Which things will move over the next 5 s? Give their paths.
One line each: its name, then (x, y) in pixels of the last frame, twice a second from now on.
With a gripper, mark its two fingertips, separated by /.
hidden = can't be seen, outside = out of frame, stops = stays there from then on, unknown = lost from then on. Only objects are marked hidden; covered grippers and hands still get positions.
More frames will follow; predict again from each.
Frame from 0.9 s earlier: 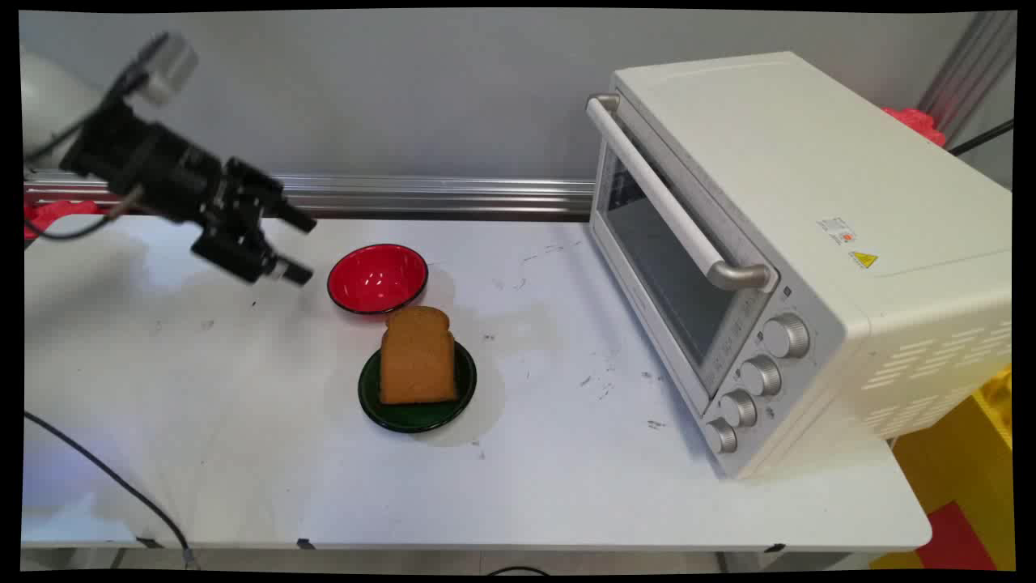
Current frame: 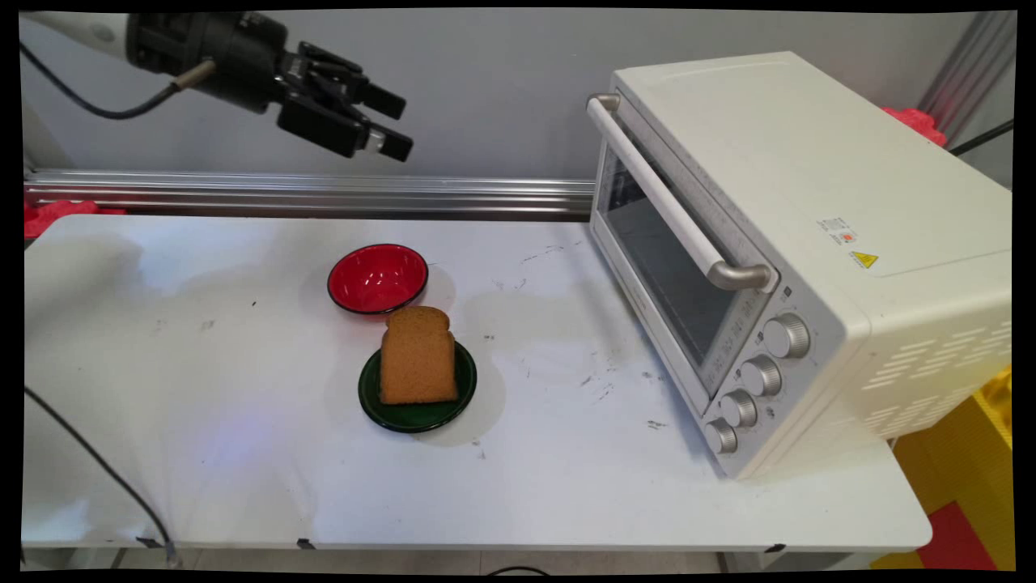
black robot gripper: (406, 152)/(403, 110) (476, 143)/(463, 96) (550, 129)/(529, 82) (599, 127)/(575, 78) (629, 135)/(602, 85) (653, 142)/(625, 93) (657, 147)/(633, 103) (662, 153)/(641, 113) (666, 160)/(646, 123) (669, 167)/(650, 133) (664, 178)/(646, 144)

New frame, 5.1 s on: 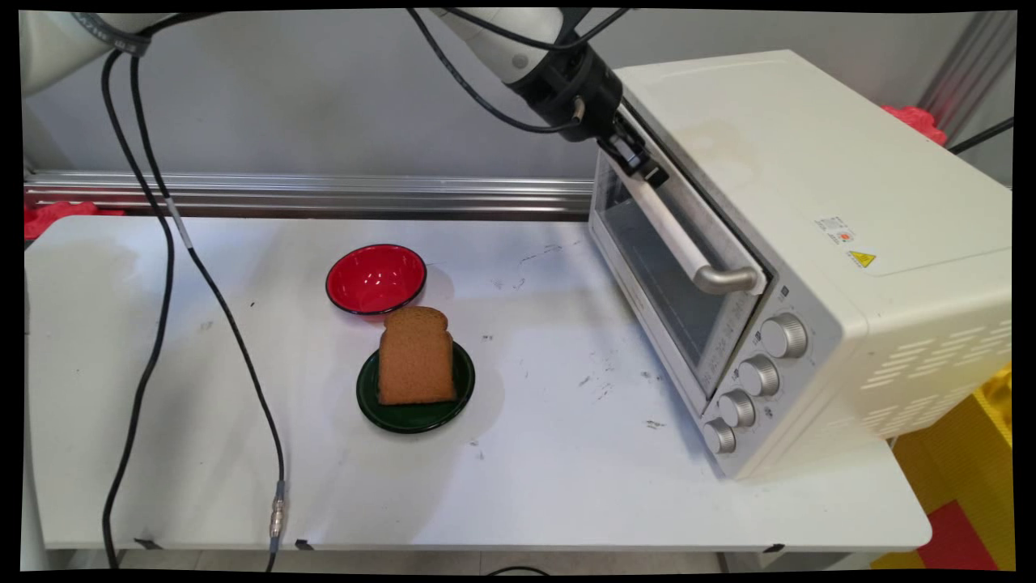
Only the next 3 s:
toaster oven door: (662, 245) (645, 251) (625, 260) (605, 270) (591, 281) (579, 292) (568, 301)
black robot gripper: (662, 181)/(644, 147) (630, 198)/(615, 166) (595, 219)/(581, 188) (559, 240)/(546, 211) (538, 259)/(525, 229) (520, 276)/(508, 247) (505, 291)/(494, 262)

